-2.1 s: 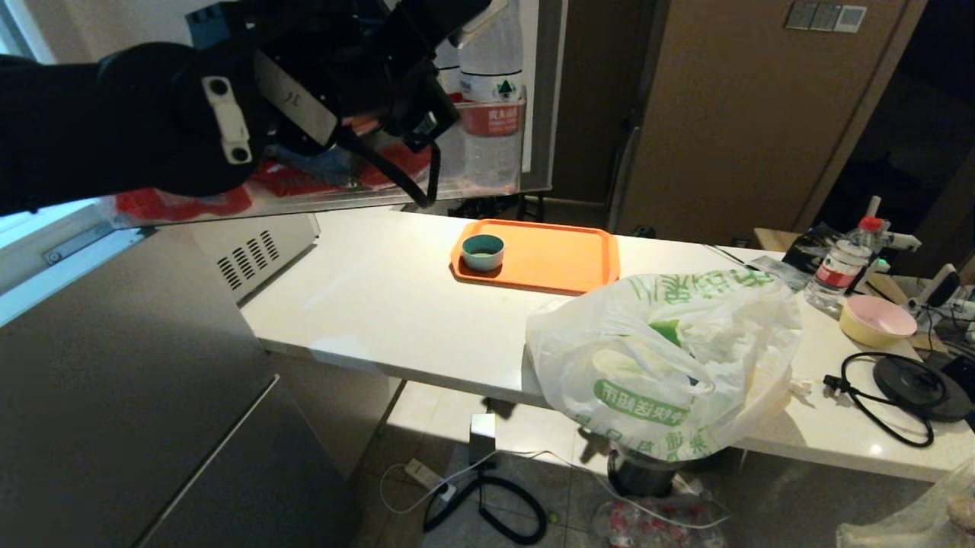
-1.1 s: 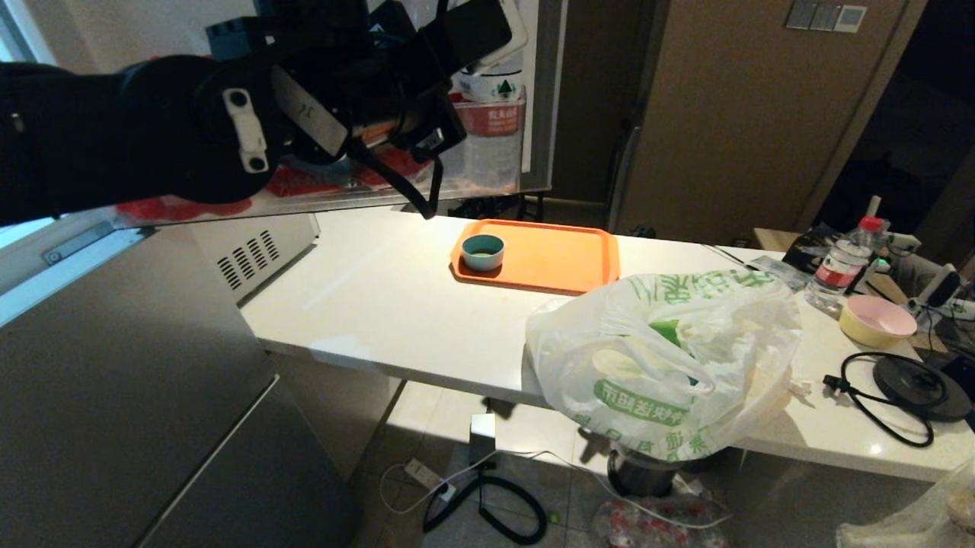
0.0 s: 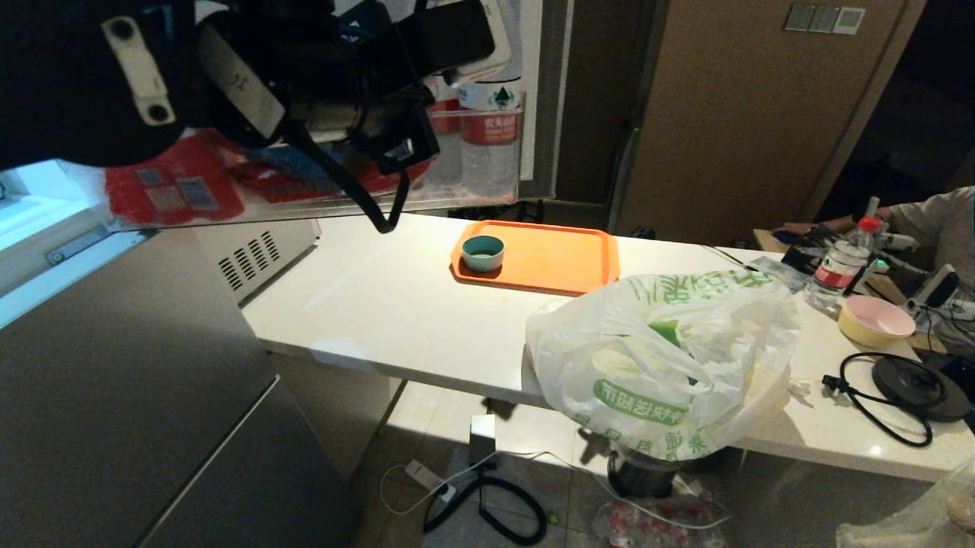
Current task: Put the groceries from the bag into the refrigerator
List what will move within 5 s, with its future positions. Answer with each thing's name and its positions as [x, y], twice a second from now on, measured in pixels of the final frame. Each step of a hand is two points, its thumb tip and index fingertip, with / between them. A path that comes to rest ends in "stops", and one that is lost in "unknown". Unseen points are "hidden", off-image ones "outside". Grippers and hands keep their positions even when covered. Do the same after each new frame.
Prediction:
silver refrigerator door: [332, 99] [329, 101] [328, 102] [328, 102] [327, 103] [325, 104] [323, 106] [320, 110] [317, 117] [315, 125] [314, 128]
robot's left gripper: [422, 111] [407, 115] [397, 120] [398, 126] [397, 133] [392, 143] [375, 151] [351, 159] [335, 165] [313, 171] [279, 144]

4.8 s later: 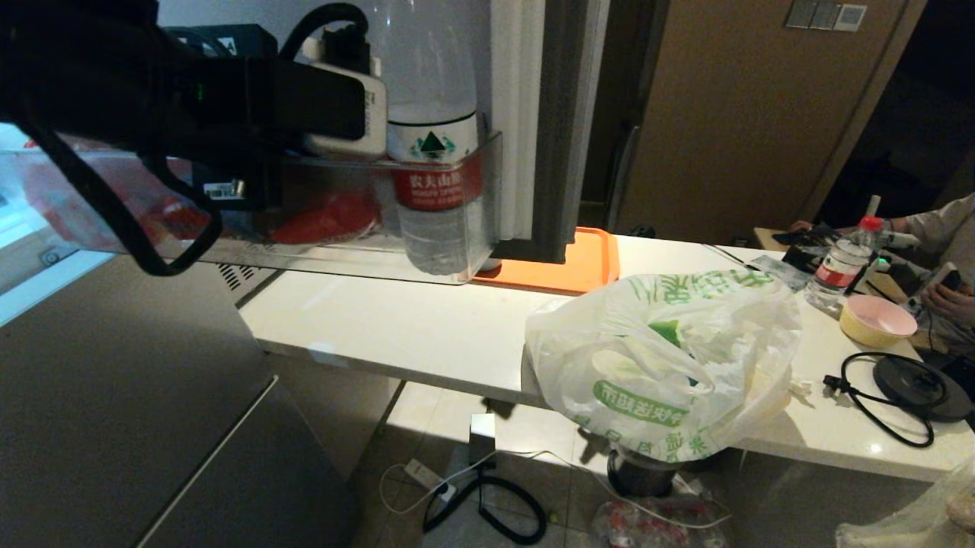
hand on the left: [795, 231]/[783, 228] [831, 219]/[820, 216] [868, 212]/[853, 209] stops
robot's left gripper: [298, 151] [255, 130] [194, 110] [112, 116] [52, 117] [75, 98] [133, 119] [136, 156] [56, 142] outside outside

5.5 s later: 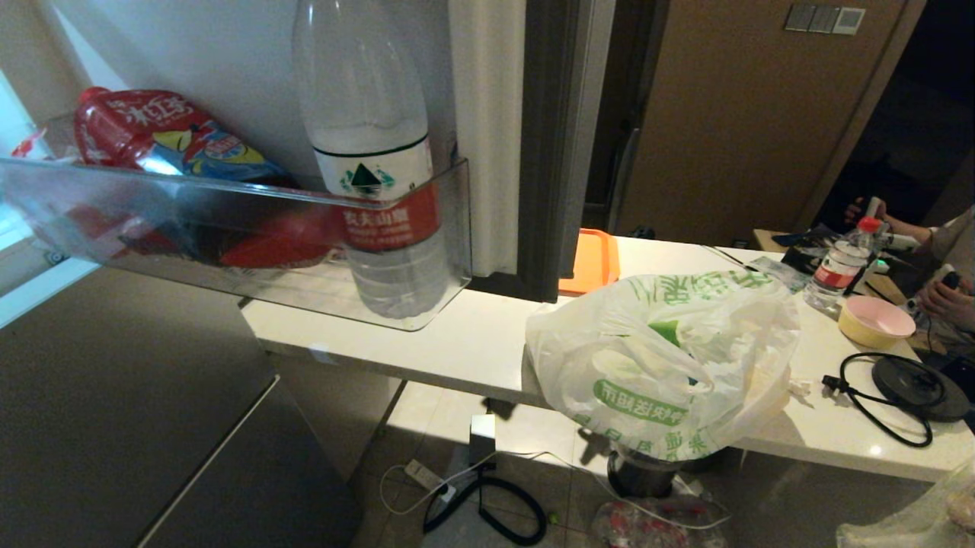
silver refrigerator door: [317, 143] [317, 143] [317, 143] [317, 143] [320, 141] [335, 129] [364, 106] [371, 100] [379, 94] [428, 94] [620, 95]
hand on the left: [871, 205]/[853, 204] [871, 206]/[853, 205] [871, 207]/[853, 205] [871, 207]/[853, 205] [871, 206]/[852, 204] [865, 201]/[847, 199] [849, 193]/[834, 191] [842, 189]/[827, 188] [838, 186]/[823, 186] [847, 186]/[832, 186] outside
hand on the right: [938, 283]/[925, 292] [938, 283]/[925, 292] [938, 283]/[925, 292] [938, 283]/[925, 292] [937, 282]/[923, 291] [928, 275]/[914, 284] [905, 258]/[892, 269] [898, 253]/[885, 263] [893, 248]/[880, 259] [900, 250]/[887, 260] outside
robot's left gripper: outside [44, 398] outside outside outside outside outside outside outside outside outside

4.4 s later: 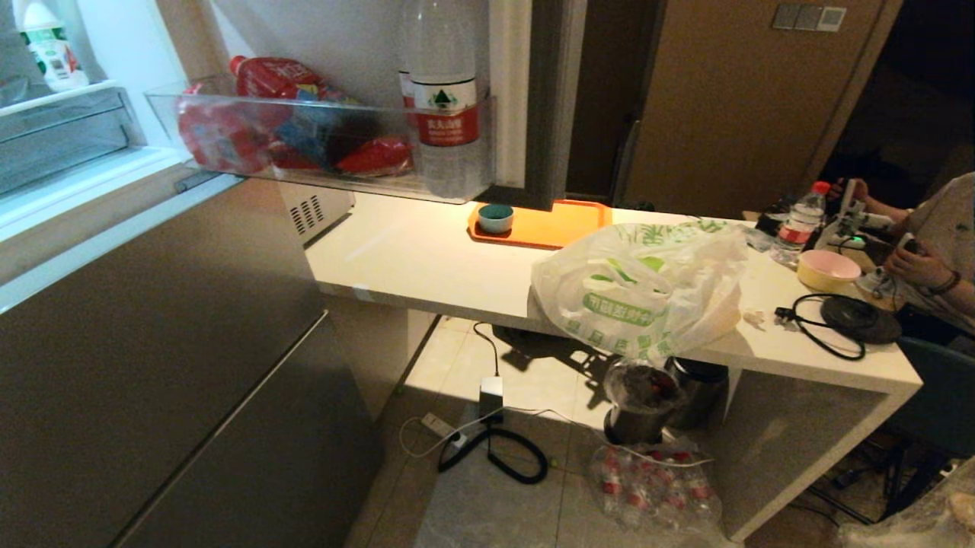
silver refrigerator door: [387, 94] [592, 94] [701, 97] stops
pack of king oyster mushrooms: [938, 530] [938, 530] [938, 530] [941, 528] [945, 525] [948, 524] hidden hidden hidden [956, 126] hidden
robot's right gripper: outside outside outside outside outside outside outside outside outside outside [971, 105]

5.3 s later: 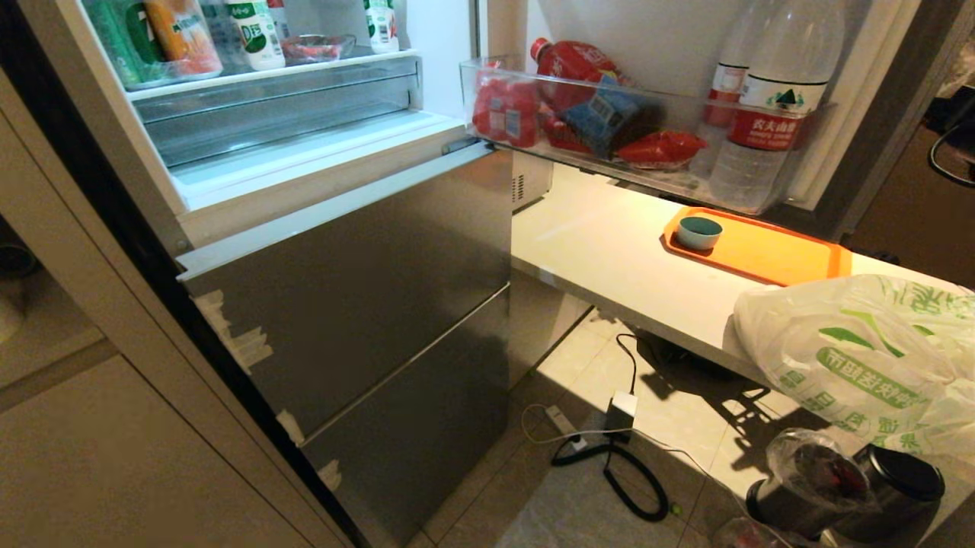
silver refrigerator door: [701, 97] [701, 104] [696, 114] [677, 127] [599, 146] [426, 144] [349, 135] [357, 139] [458, 154] [597, 150] [454, 137]
pack of king oyster mushrooms: hidden hidden hidden hidden hidden [658, 58] [687, 81] [707, 101] [689, 94] hidden hidden
robot's right gripper: [940, 101] [899, 102] [893, 92] [810, 78] [707, 82] [684, 72] [725, 91] [770, 125] [711, 101] [651, 120] [570, 119]

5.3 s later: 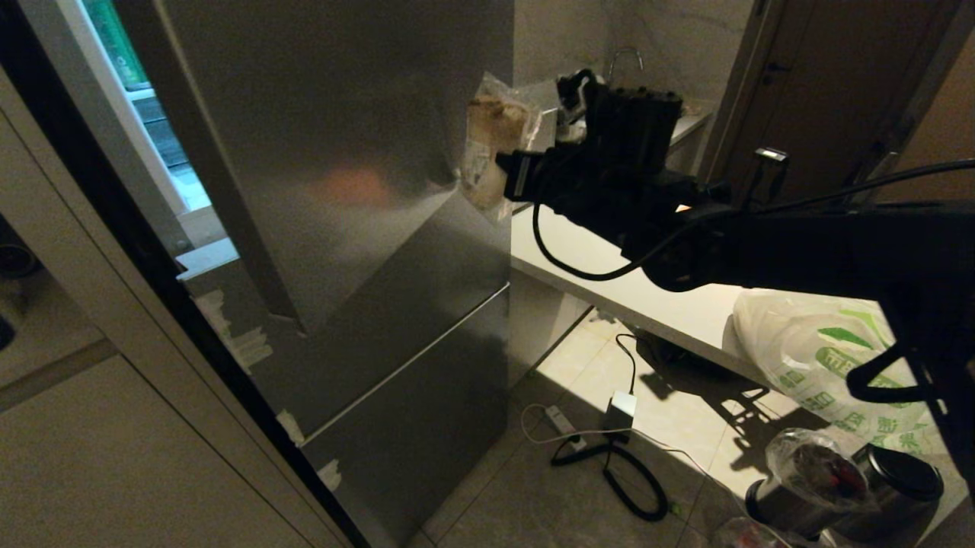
silver refrigerator door: [328, 128] [274, 104] [274, 104] [274, 104] [274, 104] [274, 104] [274, 104] [274, 104] [274, 102] [271, 97] [268, 93]
pack of king oyster mushrooms: [497, 146] [489, 164] [556, 159] [759, 185] [966, 347] [953, 435] [941, 513] [941, 523] stops
robot's left gripper: outside [325, 200] [316, 229] [208, 346] [71, 528] outside outside outside stops
robot's right gripper: [522, 152] [514, 171] [573, 158] [827, 196] outside stops

